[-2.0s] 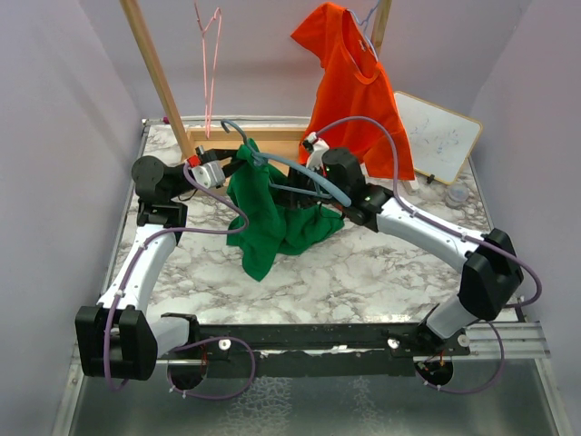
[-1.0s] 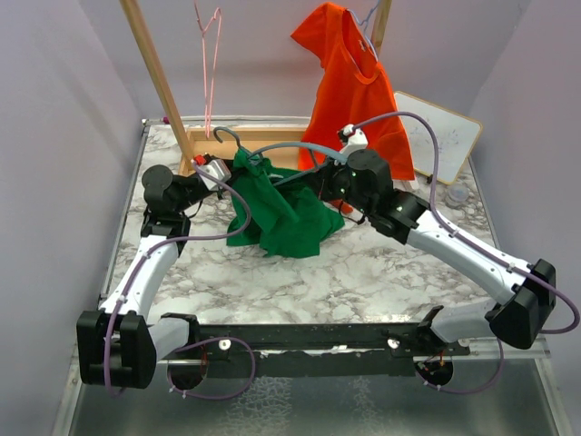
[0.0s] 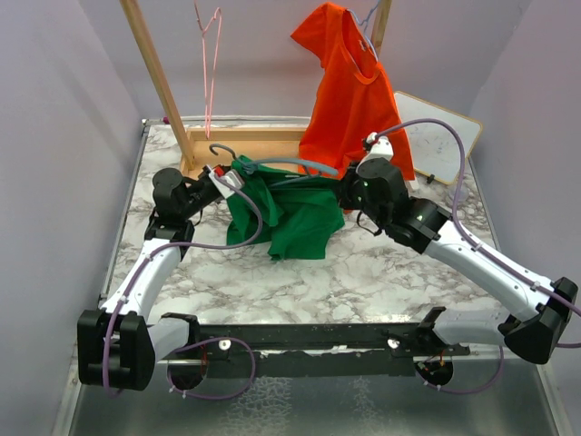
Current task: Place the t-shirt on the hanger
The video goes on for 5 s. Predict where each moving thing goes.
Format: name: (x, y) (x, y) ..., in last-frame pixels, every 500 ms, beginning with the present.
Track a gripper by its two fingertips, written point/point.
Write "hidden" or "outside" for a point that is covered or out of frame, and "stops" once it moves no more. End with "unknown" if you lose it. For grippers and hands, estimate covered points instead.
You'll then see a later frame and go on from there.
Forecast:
green t-shirt: (285, 209) (283, 208) (281, 207) (282, 208) (284, 209) (286, 209) (290, 211) (271, 211) (241, 211) stops
blue-grey hanger: (261, 175) (261, 172) (260, 168) (263, 171) (269, 178) (273, 179) (277, 177) (265, 177) (246, 176) (248, 180) (262, 186)
robot's left gripper: (236, 164)/(238, 167) (233, 154)/(235, 157) (234, 154)/(236, 157) (235, 171)/(236, 174) (238, 168)/(239, 171) (240, 165)/(241, 168) (242, 161)/(243, 164) (244, 161)/(245, 164) (229, 158)/(230, 161) (205, 168)/(206, 171) (234, 155)/(235, 158)
robot's right gripper: (337, 185)/(338, 185) (335, 176)/(336, 176) (324, 177)/(325, 177) (328, 185)/(329, 185) (338, 189)/(339, 189) (342, 190)/(343, 190) (349, 189)/(350, 189) (352, 190)/(354, 190) (364, 193)/(365, 193) (374, 191)/(375, 191) (350, 187)/(365, 186)

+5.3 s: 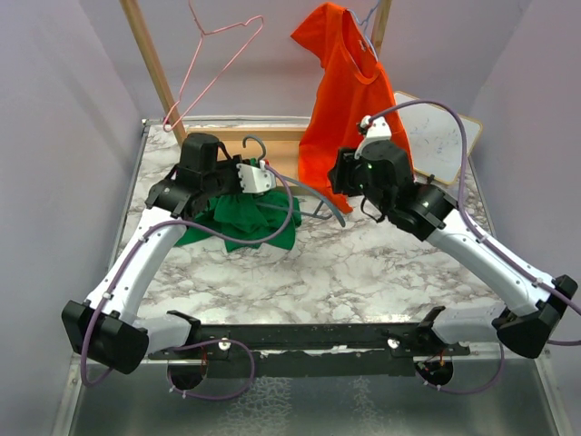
green t-shirt: (240, 213) (241, 213) (241, 213) (241, 213) (241, 213) (241, 213) (241, 213) (243, 213) (245, 212) (249, 210) (253, 207)
blue-grey hanger: (271, 190) (271, 191) (271, 193) (272, 192) (273, 191) (273, 191) (274, 191) (274, 189) (273, 184) (265, 179) (255, 173)
robot's left gripper: (238, 169)/(239, 172) (239, 169)/(240, 172) (239, 169)/(240, 172) (240, 169)/(241, 173) (240, 169)/(241, 172) (241, 169)/(241, 173) (242, 170)/(243, 173) (242, 171)/(243, 174) (241, 166)/(242, 169) (214, 163)/(215, 166) (208, 163)/(210, 166)
robot's right gripper: (331, 172)/(348, 170) (287, 187)/(298, 184) (270, 192)/(280, 190) (268, 197)/(278, 195) (266, 198)/(275, 197) (263, 192)/(273, 191) (258, 185)/(268, 184) (263, 198)/(272, 197) (269, 193)/(270, 193) (304, 185)/(305, 185) (317, 186)/(318, 186)

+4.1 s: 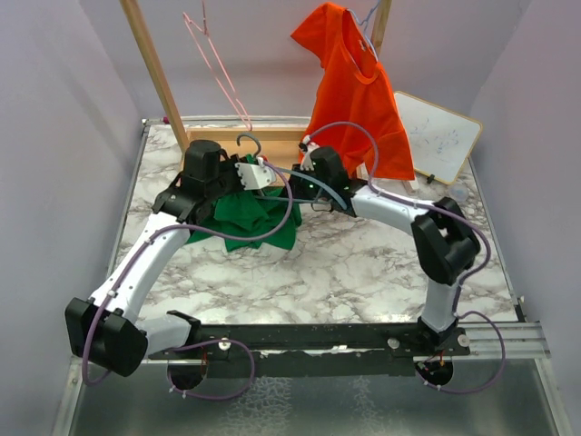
green t-shirt: (245, 212) (250, 209) (255, 206) (259, 206) (262, 205) (264, 204) (264, 203) (260, 203) stops
blue-grey hanger: (272, 183) (262, 177) (254, 173) (256, 176) (258, 177) (259, 173) (260, 171) (259, 173) stops
robot's left gripper: (232, 166)/(234, 169) (211, 160)/(212, 163) (208, 166)/(210, 169) (211, 169)/(213, 171) (214, 168)/(215, 170) (218, 166)/(219, 168) (217, 159)/(218, 162) (222, 161)/(223, 163) (217, 162)/(218, 164) (221, 160)/(222, 162) (223, 160)/(224, 162)
robot's right gripper: (280, 196)/(280, 196) (310, 186)/(310, 186) (319, 184)/(320, 184) (323, 185)/(324, 186) (328, 185)/(329, 185) (331, 181)/(332, 181) (324, 182)/(325, 182) (324, 190)/(325, 190) stops

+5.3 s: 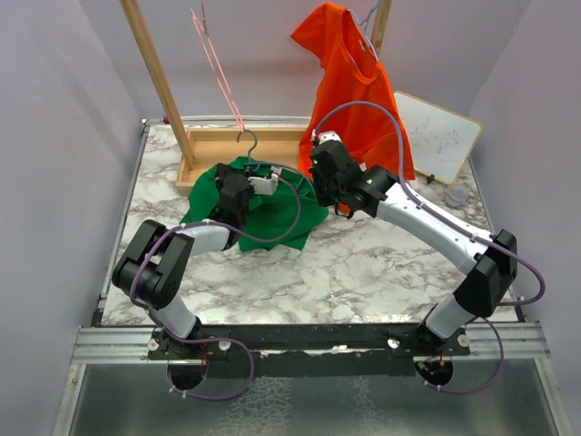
green t-shirt: (256, 205) (253, 212) (250, 217) (249, 220) (249, 222) (248, 223) (247, 226) (247, 226) (250, 226) stops
blue-grey hanger: (258, 178) (260, 190) (262, 198) (266, 214) (270, 229) (270, 231) (277, 236) (279, 237) (283, 234) (286, 223) (287, 219)
robot's left gripper: (221, 165)/(222, 167) (223, 175)/(224, 178) (224, 182)/(225, 185) (230, 194)/(230, 196) (233, 205)/(233, 207) (232, 205)/(232, 207) (242, 215)/(242, 217) (242, 203)/(247, 218) (226, 209)/(235, 225) (232, 207)/(241, 219) (249, 206)/(254, 217)
robot's right gripper: (319, 194)/(320, 194) (319, 207)/(321, 207) (322, 217)/(323, 217) (313, 226)/(322, 223) (292, 226)/(302, 218) (284, 236)/(287, 232) (279, 238)/(280, 235) (280, 235)/(281, 234) (283, 230)/(284, 229) (288, 217)/(289, 215) (293, 217)/(294, 215)

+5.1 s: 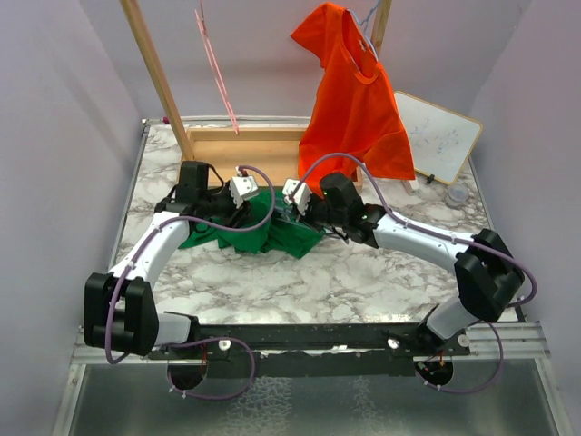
robot's left gripper: (250, 208)/(255, 218) (257, 212)/(257, 213) (263, 215)/(263, 216) (266, 219)/(267, 220) (267, 210)/(267, 210) (267, 210)/(268, 211) (267, 208)/(267, 208) (266, 207)/(266, 208) (263, 208)/(264, 209) (256, 187)/(260, 199) (258, 210)/(257, 222)
robot's right gripper: (294, 217)/(294, 215) (292, 217)/(292, 214) (289, 217)/(289, 214) (282, 219)/(283, 215) (298, 219)/(313, 200) (312, 202)/(327, 192) (298, 201)/(307, 194) (301, 222)/(310, 215) (305, 219)/(306, 219) (301, 219)/(301, 218) (304, 212)/(305, 211)

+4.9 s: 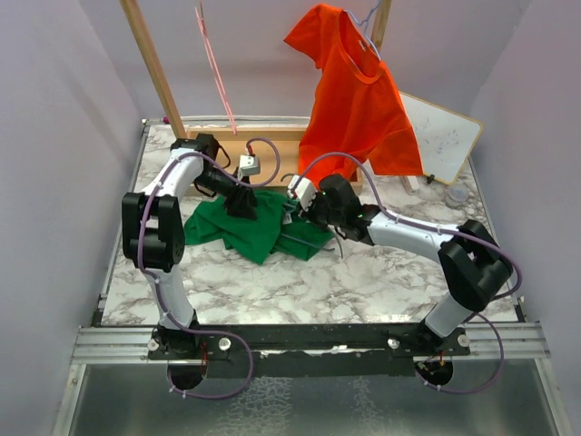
blue-grey hanger: (290, 220) (287, 220) (285, 221) (281, 222) (278, 223) (278, 223) (279, 223) (282, 226) (286, 230) stops
robot's left gripper: (258, 204)/(258, 217) (257, 197)/(258, 212) (254, 192)/(256, 209) (259, 203)/(259, 214) (262, 213)/(262, 215) (262, 214)/(262, 217) (266, 211)/(266, 214) (264, 218)/(264, 221) stops
robot's right gripper: (303, 215)/(304, 213) (301, 213)/(302, 211) (299, 214)/(300, 213) (296, 214)/(296, 213) (294, 213)/(295, 211) (293, 214)/(294, 213) (285, 215)/(298, 196) (330, 181)/(349, 176) (306, 218)/(315, 211) (293, 244)/(301, 237) (288, 252)/(295, 246)

